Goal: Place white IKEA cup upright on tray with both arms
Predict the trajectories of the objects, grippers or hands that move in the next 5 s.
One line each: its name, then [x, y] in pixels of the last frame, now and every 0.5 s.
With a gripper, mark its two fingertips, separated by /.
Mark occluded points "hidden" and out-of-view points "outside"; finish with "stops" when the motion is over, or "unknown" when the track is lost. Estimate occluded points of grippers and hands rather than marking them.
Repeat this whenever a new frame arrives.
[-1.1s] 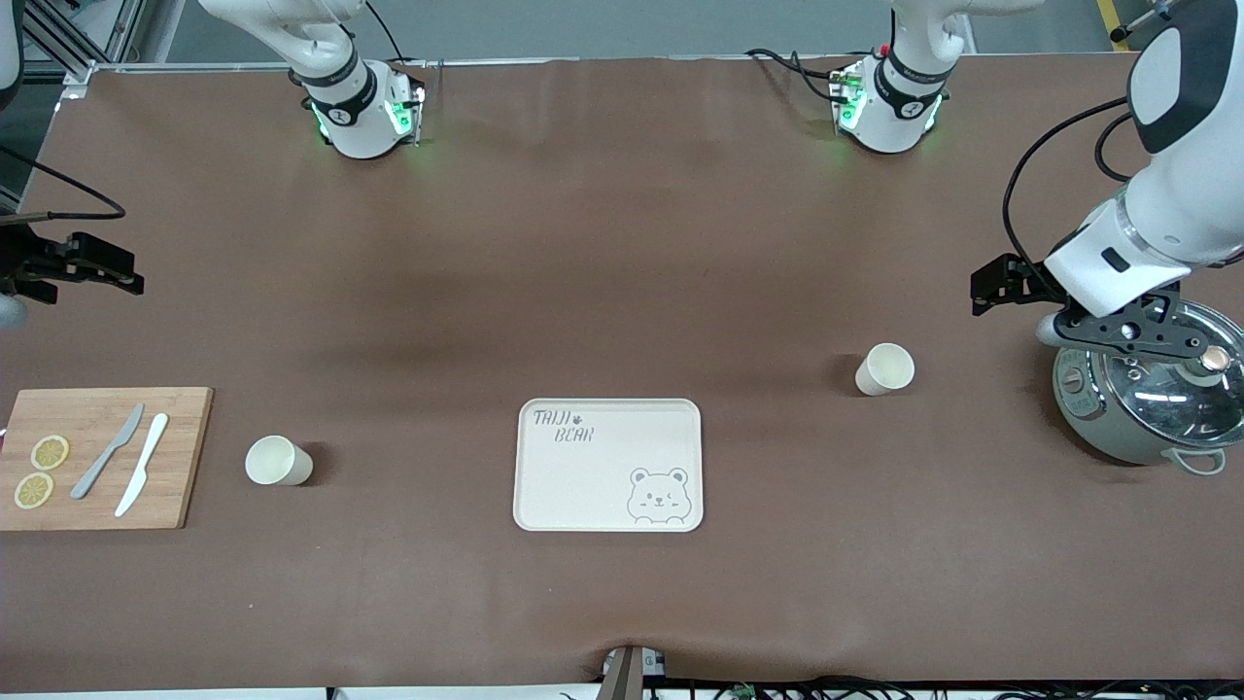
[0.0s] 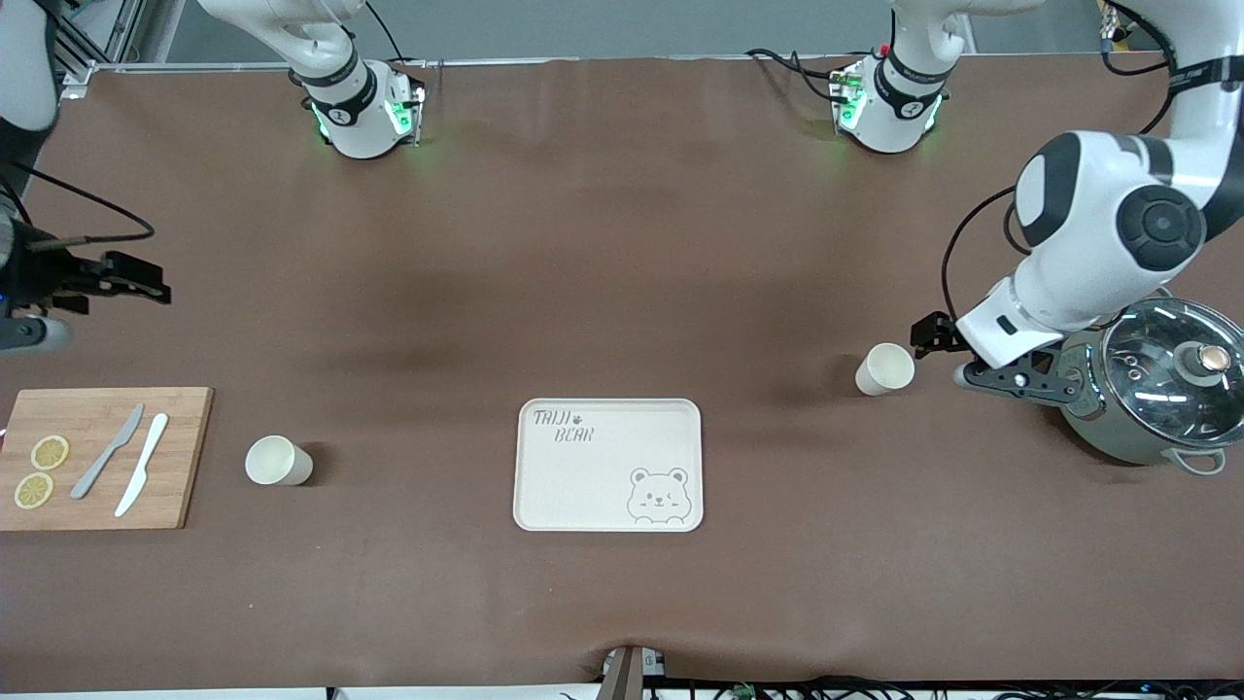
white cup: [278, 461] [279, 462] [281, 462] [282, 463] [283, 465] [284, 467] [284, 472] [314, 485] [387, 480] hidden hidden
white cup: [884, 369] [884, 369] [884, 369] [884, 370] [881, 376] [879, 382] [839, 390] [752, 398] [696, 421] [665, 438] [661, 449]
robot's left gripper: [919, 354]/[983, 366] [901, 364]/[959, 377] [896, 377]/[950, 389] [888, 383]/[940, 396] [887, 385]/[922, 393] [896, 391]/[899, 392] [858, 395]/[860, 395] [769, 400]/[772, 399] [713, 422]/[715, 422] [680, 437]/[682, 437] [676, 452]/[678, 452]
robot's right gripper: [92, 307]/[167, 297] [180, 367]/[245, 355] [229, 420]/[289, 410] [261, 460]/[317, 450] [269, 463]/[323, 455] [287, 461]/[315, 456] [294, 462]/[296, 461] [322, 477]/[323, 476] [407, 469]/[409, 468] [482, 449]/[484, 448] [538, 437]/[540, 437]

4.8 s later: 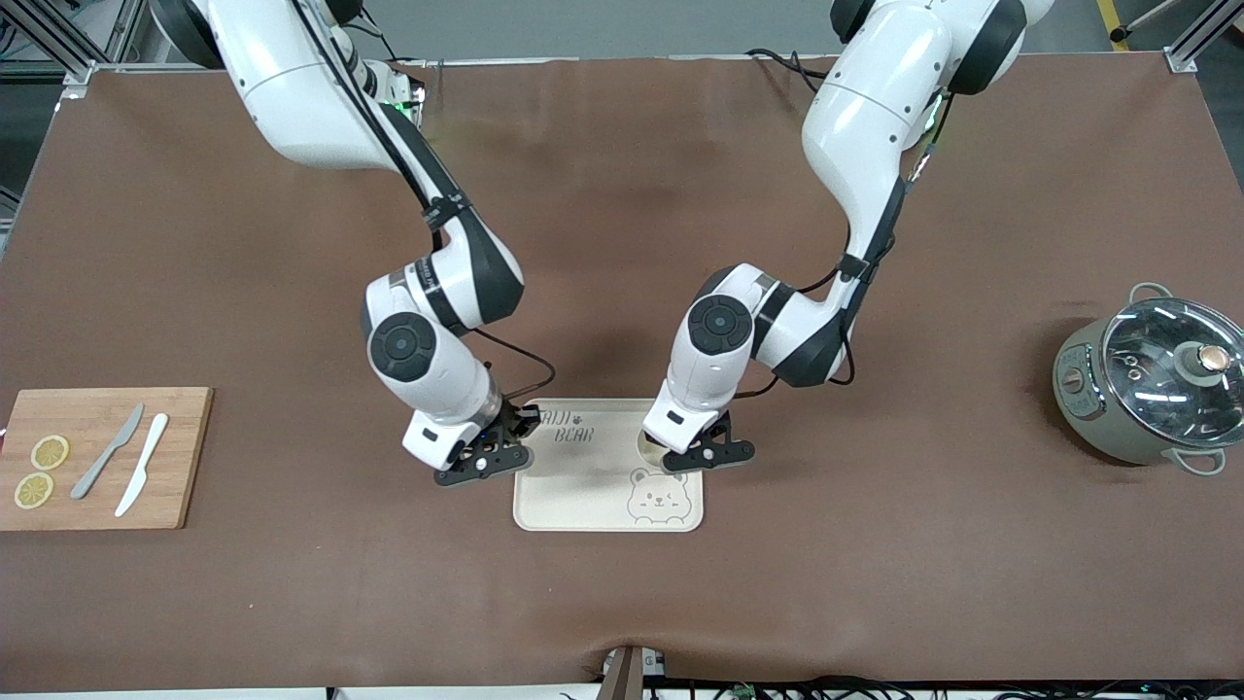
robot's left gripper: [677, 447]/[680, 446] [677, 454]/[679, 454] [678, 455]/[680, 455] [671, 462]/[695, 458] [672, 454]/[727, 444] [770, 453]/[835, 450] [875, 461]/[942, 470] [957, 450]/[1026, 462] [994, 396]/[1067, 407] [1015, 315]/[1094, 328] [1025, 286]/[1107, 299]
robot's right gripper: [516, 441]/[518, 441] [548, 439]/[549, 439] [561, 439]/[562, 439] [551, 441]/[574, 437] [534, 449]/[587, 440] [494, 469]/[552, 464] [357, 461]/[418, 466] [227, 442]/[292, 449] [141, 378]/[209, 380] [113, 307]/[185, 308] [105, 294]/[178, 291]

